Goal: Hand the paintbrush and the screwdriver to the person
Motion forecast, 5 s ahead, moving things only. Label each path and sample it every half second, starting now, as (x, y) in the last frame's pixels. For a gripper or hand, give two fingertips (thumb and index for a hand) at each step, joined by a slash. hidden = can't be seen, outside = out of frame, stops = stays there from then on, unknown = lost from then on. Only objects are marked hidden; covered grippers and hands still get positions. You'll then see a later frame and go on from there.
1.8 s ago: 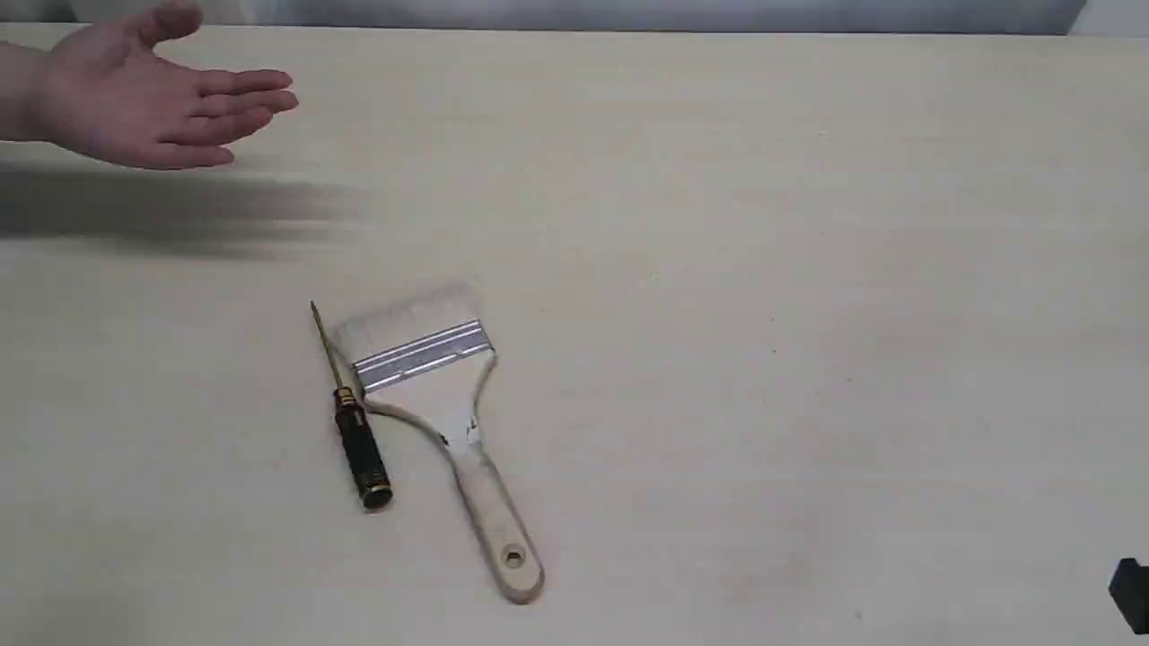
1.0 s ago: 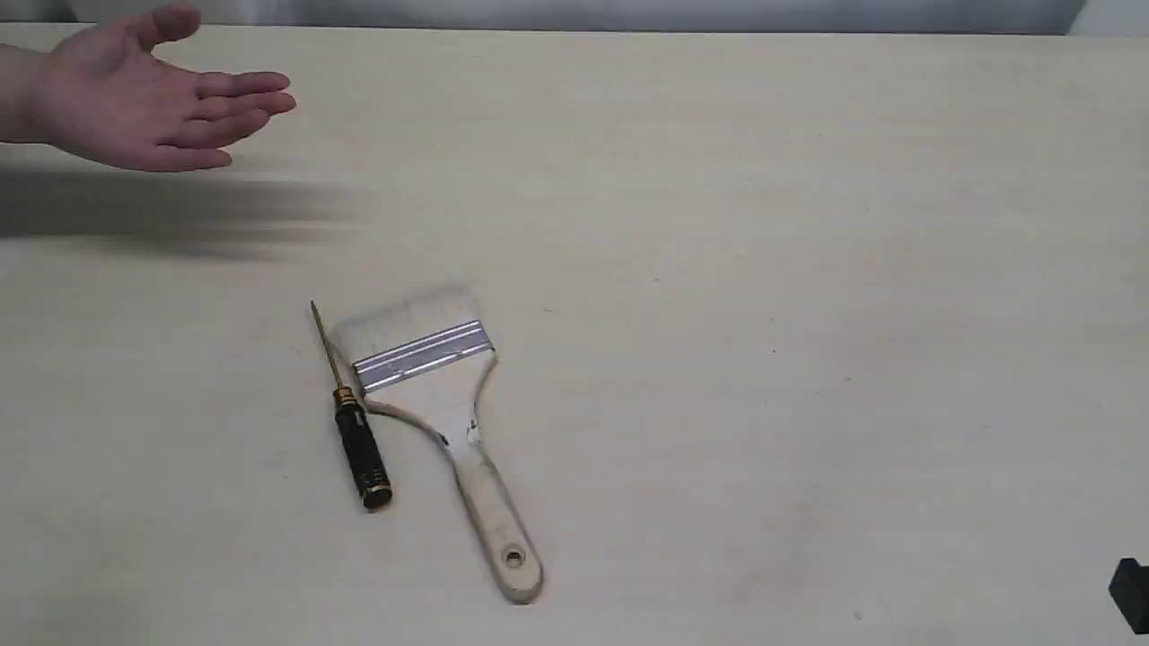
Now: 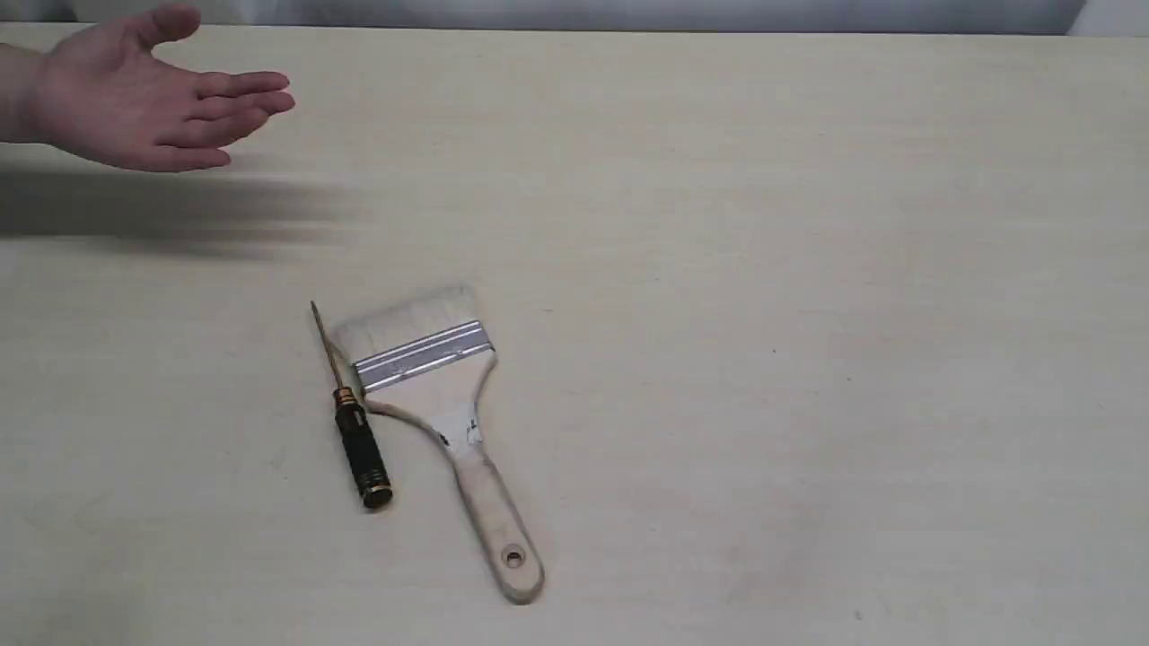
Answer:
robot's right gripper: outside outside outside outside (590, 147)/(658, 117) (514, 170)/(598, 145) (485, 315)/(569, 274) (426, 412)/(505, 360) (438, 451)/(511, 406) (417, 464)/(488, 416) (418, 484)/(487, 434)

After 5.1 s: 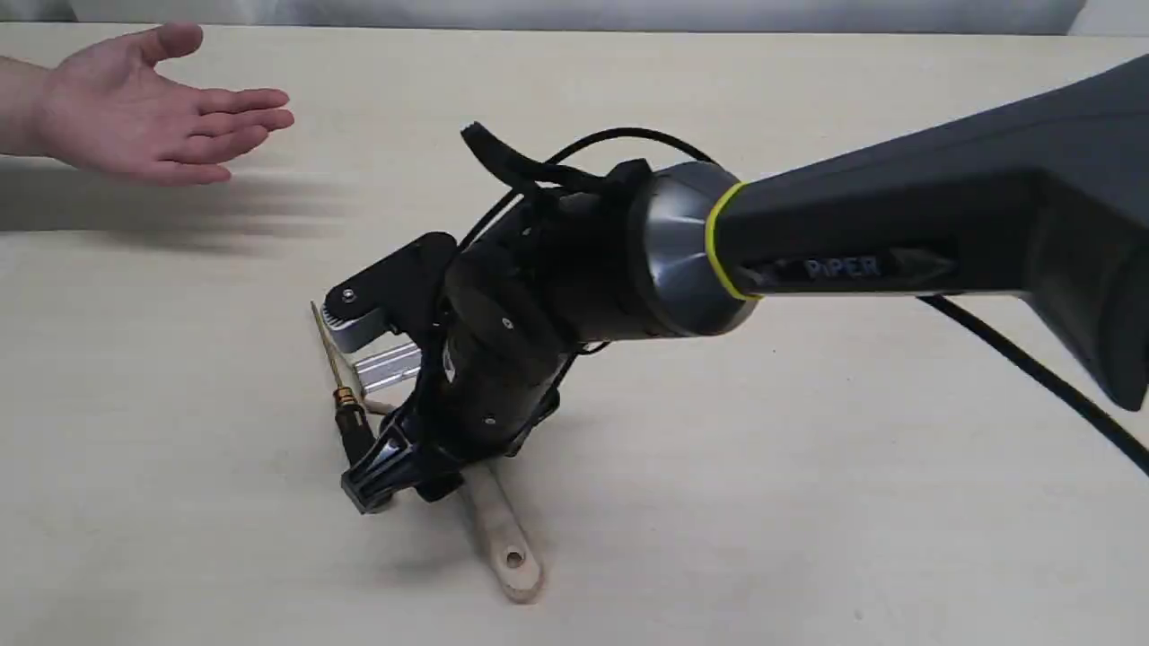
wide wooden paintbrush: (443, 425) (427, 426) (418, 426) (406, 390) (324, 249) (236, 211) (195, 195) (212, 205) hidden hidden hidden
black and gold screwdriver: (354, 420) (339, 431) (330, 438) stops
human hand: (199, 34)/(287, 97) (203, 40)/(291, 104) (208, 53)/(295, 118) (214, 76)/(302, 146) (225, 78)/(312, 148) (230, 102)/(330, 180) (231, 107)/(338, 191) (226, 92)/(332, 179) outside outside (96, 80)/(137, 140)
robot's right gripper: (420, 485)/(489, 435) (425, 466)/(468, 433) (430, 462)/(468, 432) (420, 428)/(458, 396) (317, 268)/(364, 237) (174, 178)/(222, 151) (223, 268)/(294, 221) (215, 294)/(297, 245) (206, 377)/(284, 310) (285, 450)/(352, 388) (297, 502)/(360, 443)

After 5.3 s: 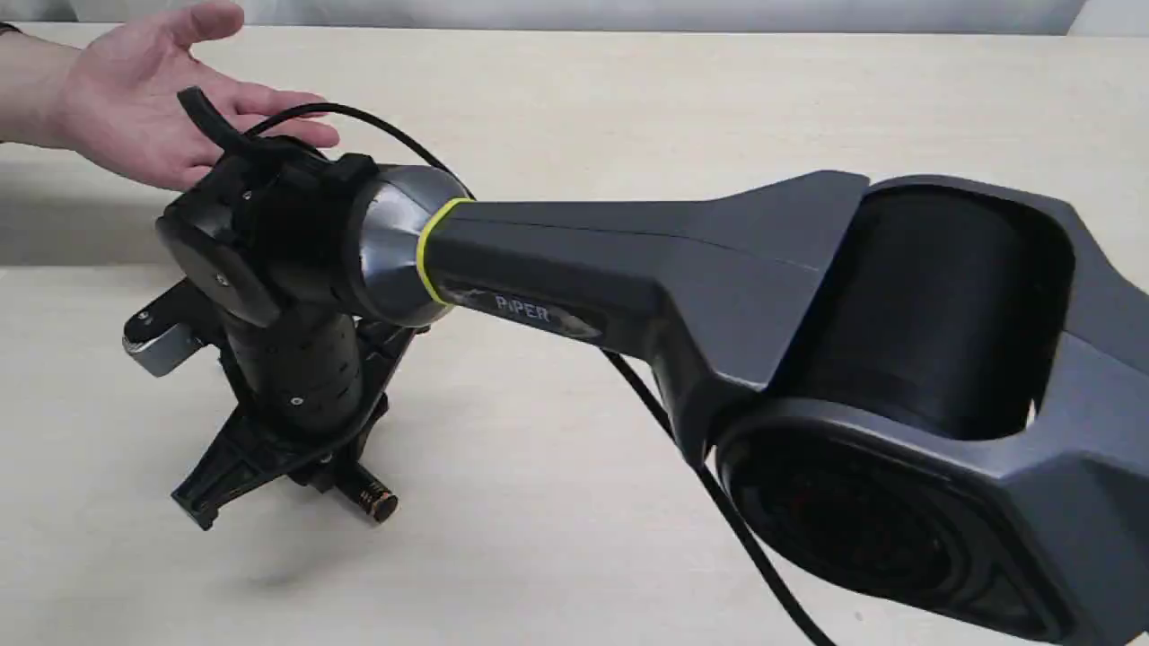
black and gold screwdriver: (321, 449) (275, 368) (165, 244) (140, 175) hidden hidden hidden hidden hidden hidden hidden
human hand: (241, 16)/(325, 104) (229, 58)/(324, 145) (189, 116)/(295, 214) (185, 128)/(293, 241) outside outside outside outside outside outside outside
robot's right gripper: (321, 486)/(346, 462) (306, 451)/(332, 425) (155, 262)/(189, 236) (150, 227)/(181, 205) (195, 276)/(264, 224) (193, 131)/(201, 126) (300, 98)/(309, 92) (515, 156)/(524, 148) (738, 268)/(746, 260) (893, 187)/(901, 177) (992, 101)/(1001, 95)

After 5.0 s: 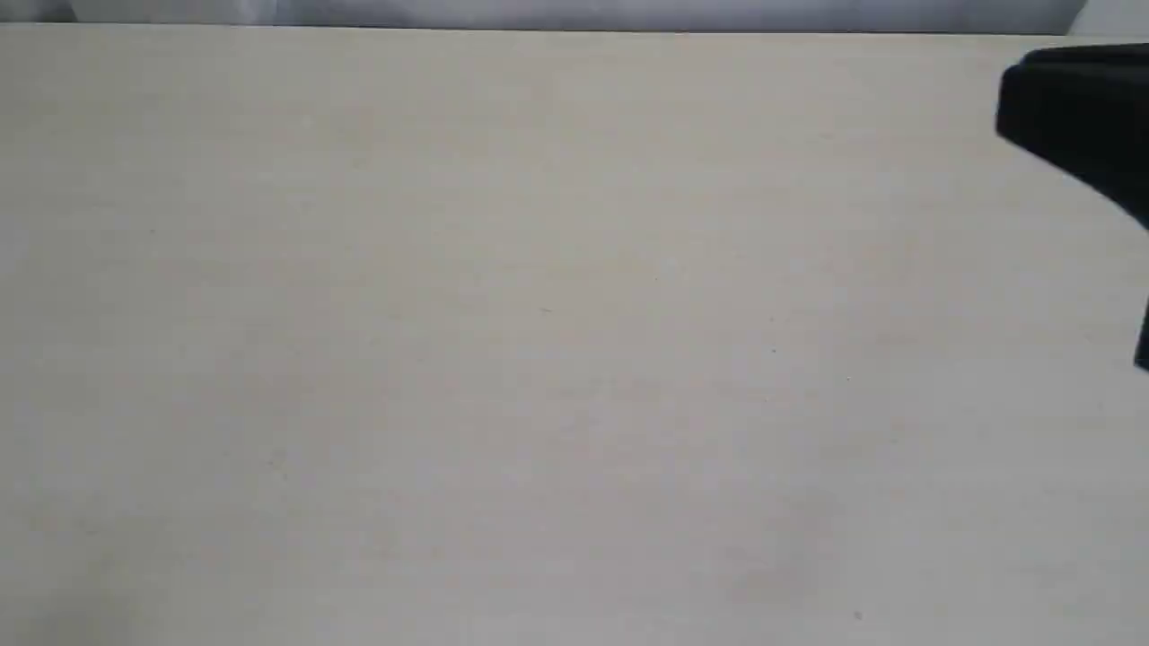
robot's right gripper: (992, 101)/(1001, 95) outside outside outside outside outside stops

